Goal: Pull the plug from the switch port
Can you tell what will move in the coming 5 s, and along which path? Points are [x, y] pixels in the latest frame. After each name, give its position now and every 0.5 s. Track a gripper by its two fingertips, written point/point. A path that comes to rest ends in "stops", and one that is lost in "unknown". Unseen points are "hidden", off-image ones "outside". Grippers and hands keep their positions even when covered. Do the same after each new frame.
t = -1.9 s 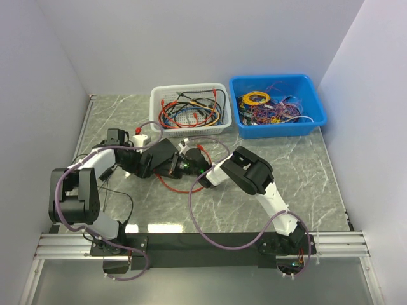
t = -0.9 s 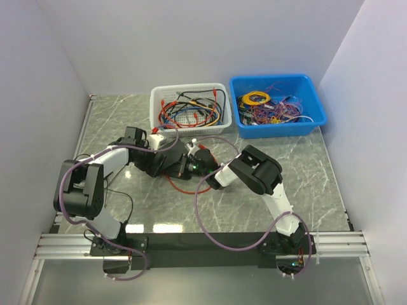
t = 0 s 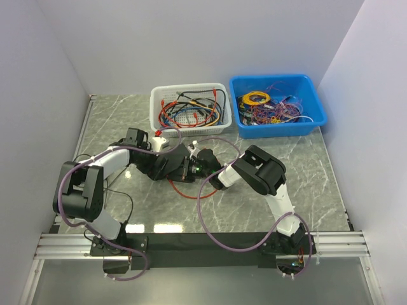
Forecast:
red ethernet cable: [197, 180] [199, 182] [200, 182] [200, 180] [199, 178] [198, 178] [198, 178] [200, 178] [202, 181] [205, 184] [207, 185]
robot's left gripper: [149, 167]/[162, 178] [150, 167]/[163, 177] [154, 168]/[166, 181] [154, 166]/[166, 180] [154, 165]/[166, 178] [155, 164]/[167, 177] [153, 162]/[166, 174] [154, 162]/[167, 174] [155, 162]/[168, 174] [153, 166]/[164, 177] [149, 157]/[162, 165]
robot's right gripper: [169, 179]/[169, 179] [171, 180]/[171, 180] [171, 182]/[171, 182] [171, 179]/[172, 180] [170, 174]/[172, 176] [171, 175]/[171, 175] [172, 176]/[172, 176] [175, 177]/[175, 177] [177, 179]/[177, 179] [179, 183]/[179, 183] [181, 185]/[181, 185]

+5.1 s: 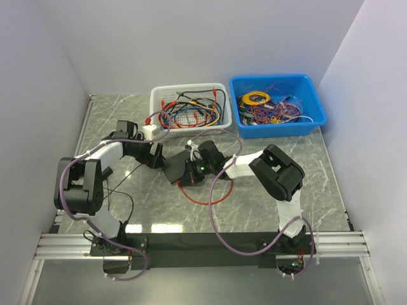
robot's left gripper: [151, 158]/[164, 165] [158, 161]/[169, 168] [160, 160]/[170, 165] [161, 160]/[171, 165] [163, 161]/[171, 165] [163, 161]/[172, 165] [163, 161]/[172, 165] [160, 162]/[172, 171] [156, 167]/[167, 182] [158, 167]/[169, 184] [162, 164]/[173, 179]
robot's right gripper: [181, 185]/[181, 185] [180, 187]/[184, 186] [178, 186]/[182, 189] [175, 182]/[177, 185] [175, 178]/[177, 181] [175, 178]/[178, 181] [176, 180]/[177, 181] stops

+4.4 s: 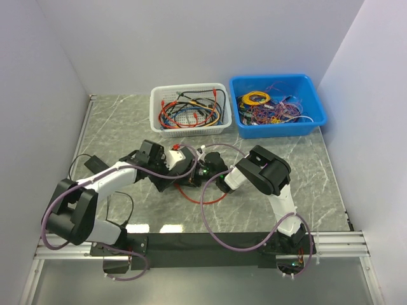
red ethernet cable: [205, 184] [208, 186] [219, 188] [227, 154] [213, 94] [191, 109] [188, 113] stops
robot's left gripper: [159, 169]/[170, 186] [161, 163]/[173, 178] [160, 171]/[170, 186] [140, 164]/[154, 176] [130, 163]/[146, 173] [132, 167]/[148, 176] [130, 166]/[145, 175] [133, 160]/[144, 167] [142, 165]/[142, 165] [143, 177]/[143, 177] [139, 176]/[140, 177]
robot's right gripper: [175, 181]/[176, 182] [176, 182]/[177, 182] [194, 197]/[195, 197] [193, 144]/[194, 144] [155, 56]/[156, 56] [162, 86]/[163, 86] [169, 108]/[182, 107] [177, 134]/[190, 131] [177, 148]/[189, 145] [156, 155]/[167, 152] [157, 166]/[167, 162]

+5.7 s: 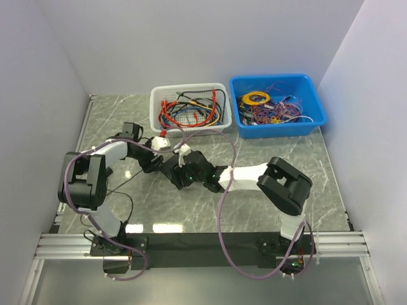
black network switch: [178, 168] [181, 163] [193, 170] [193, 170] [194, 169] [193, 167] [191, 165] [190, 164] [188, 162] [186, 161] [182, 159]
robot's left gripper: [155, 158]/[159, 169] [165, 155]/[164, 162] [174, 176]/[172, 183] [174, 169]/[172, 180] [176, 175]/[176, 175] [176, 176]/[176, 176] [177, 176]/[177, 176] [177, 177]/[177, 177] [178, 176]/[178, 176] [174, 174]/[174, 174] [165, 169]/[165, 169]
robot's right gripper: [172, 182]/[181, 175] [183, 191]/[192, 184] [200, 177]/[210, 173] [199, 179]/[209, 176] [186, 174]/[193, 174] [199, 181]/[208, 184] [186, 163]/[193, 165] [189, 153]/[201, 154] [192, 165]/[202, 166] stops

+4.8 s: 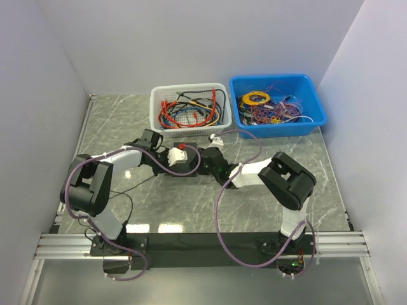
black network switch: [185, 159] [177, 155] [175, 154] [174, 154] [173, 153] [172, 152] [172, 152] [184, 162] [186, 162] [187, 162] [190, 162]
robot's left gripper: [169, 171]/[169, 171] [162, 167]/[162, 167] [162, 167]/[162, 167] [162, 167]/[162, 167] [160, 166]/[160, 166] [159, 165]/[159, 165] [158, 166]/[158, 166] [171, 176]/[171, 176] [175, 178]/[175, 178] [176, 175]/[176, 175] [177, 176]/[177, 176]
robot's right gripper: [192, 166]/[199, 167] [197, 174]/[201, 174] [193, 169]/[198, 171] [185, 165]/[189, 166] [184, 163]/[185, 163] [185, 164]/[185, 164] [191, 173]/[191, 173] [199, 175]/[205, 179] [194, 174]/[198, 181] [192, 168]/[194, 176] [192, 168]/[193, 173]

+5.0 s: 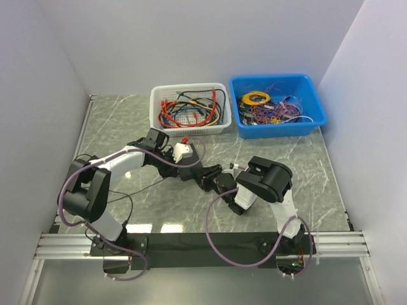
black network switch: [189, 162] [205, 161] [207, 161] [203, 163] stops
black power adapter with cord: [106, 176] [106, 176] [106, 176] [106, 176] [106, 176] [106, 176] [106, 176] [106, 172] [105, 160] [106, 142] [108, 127]
robot's left gripper: [177, 176]/[177, 176] [171, 178]/[171, 178] [158, 165]/[166, 181] [93, 155]/[114, 162] [64, 157]/[87, 151] [64, 165]/[81, 149] [89, 170]/[104, 155] [91, 164]/[100, 156] [97, 161]/[107, 152] [93, 115]/[107, 109] [106, 96]/[121, 93]
robot's right gripper: [192, 168]/[193, 173] [209, 170]/[209, 174] [209, 169]/[209, 173] [201, 173]/[204, 181] [201, 175]/[210, 183] [205, 176]/[216, 184] [205, 176]/[217, 184] [206, 177]/[217, 184] [208, 186]/[222, 189] [175, 166]/[188, 157] [108, 161]/[118, 141]

